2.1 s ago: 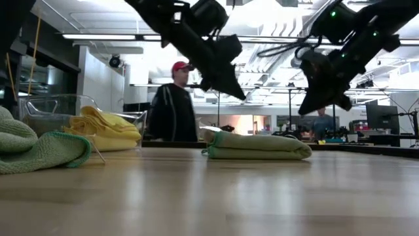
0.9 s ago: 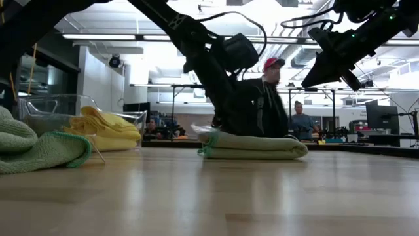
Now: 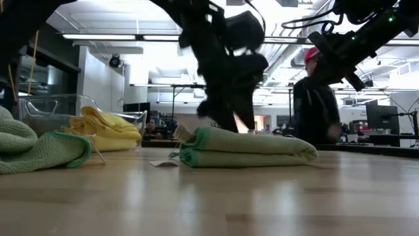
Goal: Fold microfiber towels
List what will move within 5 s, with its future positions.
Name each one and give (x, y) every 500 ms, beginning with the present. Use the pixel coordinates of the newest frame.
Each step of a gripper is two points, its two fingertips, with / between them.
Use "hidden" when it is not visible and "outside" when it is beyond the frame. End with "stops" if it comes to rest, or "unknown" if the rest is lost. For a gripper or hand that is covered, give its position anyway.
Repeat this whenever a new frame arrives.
folded green microfiber towel: (245, 149) (245, 149) (245, 149) (245, 149) (246, 150) (233, 139) (198, 105) (163, 72) (118, 82) (107, 97) (112, 87)
robot's left gripper: (238, 140)/(251, 132) (242, 110)/(251, 102) (224, 87)/(229, 74) (233, 141)/(236, 130) (235, 160)/(239, 154) (234, 169)/(237, 168) (243, 94)/(244, 94) (180, 55)/(180, 55) (120, 70)/(120, 70) (117, 90)/(117, 90) (107, 100)/(107, 100)
robot's right gripper: (304, 88)/(304, 88) (307, 92)/(307, 92) (304, 90)/(304, 90) (305, 91)/(305, 92) (307, 98)/(307, 98) (308, 99)/(308, 99) (313, 103)/(313, 103) stops

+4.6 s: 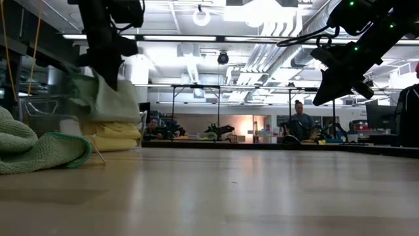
folded green microfiber towel: (106, 100) (113, 84) (120, 69) (121, 81) (119, 101) (111, 108) (103, 113) (102, 115) stops
robot's left gripper: (114, 92)/(114, 92) (116, 100)/(116, 100) (131, 60)/(131, 60) (145, 64)/(145, 64) (126, 90)/(126, 90) (114, 94)/(114, 94) (107, 111)/(107, 111) (104, 114)/(106, 113) (101, 113)/(106, 112) (117, 85)/(124, 81) (106, 106)/(106, 106)

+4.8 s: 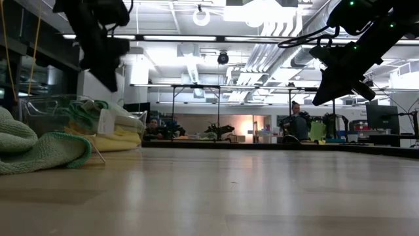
green microfiber towel: (34, 147) (34, 147) (34, 147) (34, 147) (34, 147) (34, 147) (34, 147) (34, 147) (39, 146) (43, 146) (43, 146)
robot's left gripper: (114, 91)/(117, 91) (103, 119)/(103, 119) (93, 138)/(93, 138) (114, 106)/(114, 106) (137, 74)/(139, 71) (126, 73)/(123, 59) (90, 123)/(77, 123) (65, 143)/(52, 148) (153, 142)/(153, 142) (213, 81)/(213, 81) (102, 118)/(92, 114)

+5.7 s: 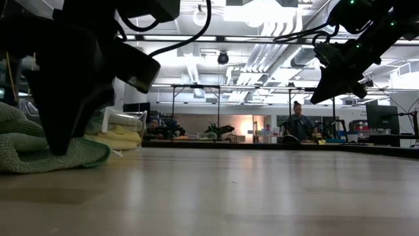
green microfiber towel: (43, 146) (110, 125) (254, 121) (255, 133) (255, 135) (255, 136) (254, 135) (253, 134) (252, 132) (251, 130) (251, 123)
robot's left gripper: (69, 153)/(60, 153) (212, 91)/(212, 91) (245, 28)/(245, 28) (225, 68)/(225, 68) (214, 86)/(214, 86) (221, 82)/(221, 82) (222, 82)/(222, 82) (229, 79)/(229, 79) (237, 74)/(237, 74) (225, 54)/(225, 54) (221, 43)/(221, 43)
robot's right gripper: (311, 102)/(312, 103) (311, 102)/(312, 102) (309, 56)/(309, 56) (302, 53)/(302, 54) (304, 119)/(311, 124) (304, 150)/(312, 154) (297, 149)/(306, 152) (299, 150)/(309, 154) (305, 160)/(307, 161) (291, 116)/(291, 116) (285, 47)/(285, 47)

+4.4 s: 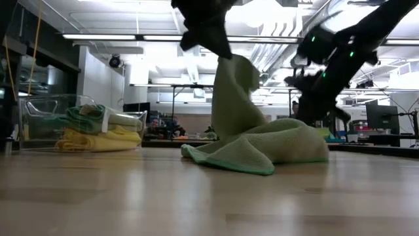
green microfiber towel: (251, 131) (251, 124) (250, 117) (250, 126) (248, 147) (246, 151) (244, 153) (244, 153) (244, 153) (244, 149) (246, 143)
robot's left gripper: (229, 59)/(229, 59) (217, 48)/(217, 48) (228, 35)/(228, 35) (211, 69)/(211, 69) (202, 136)/(203, 135) (186, 110)/(186, 101) (177, 112)/(189, 103) (136, 136)/(157, 125) (161, 142)/(182, 130) (157, 157)/(179, 141) (147, 157)/(165, 142)
robot's right gripper: (295, 131)/(295, 131) (288, 60)/(288, 60) (277, 25)/(277, 25) (280, 66)/(280, 66) (300, 118)/(300, 118) (300, 126)/(300, 126) (301, 135)/(301, 135) stops

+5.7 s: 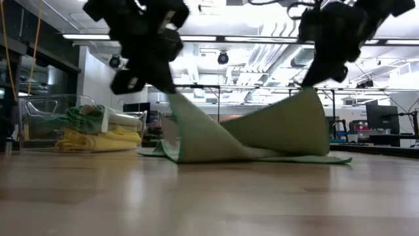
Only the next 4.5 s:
green microfiber towel: (247, 134) (239, 110) (231, 86) (232, 82) (248, 115) (247, 127) (241, 134) (236, 141) (230, 139) (227, 142)
robot's left gripper: (176, 94)/(176, 94) (185, 56)/(185, 56) (183, 28)/(183, 28) (179, 23)/(179, 23) (170, 74)/(170, 74) (113, 100)/(113, 100) (93, 90)/(93, 90) (151, 106)/(151, 106) (142, 117)/(142, 117) (144, 118)/(144, 118)
robot's right gripper: (303, 89)/(303, 89) (292, 44)/(292, 44) (289, 22)/(289, 22) (294, 34)/(294, 34) (337, 81)/(337, 81) (377, 94)/(377, 94) outside (325, 110)/(325, 110) (310, 110)/(310, 110) (303, 123)/(303, 123)

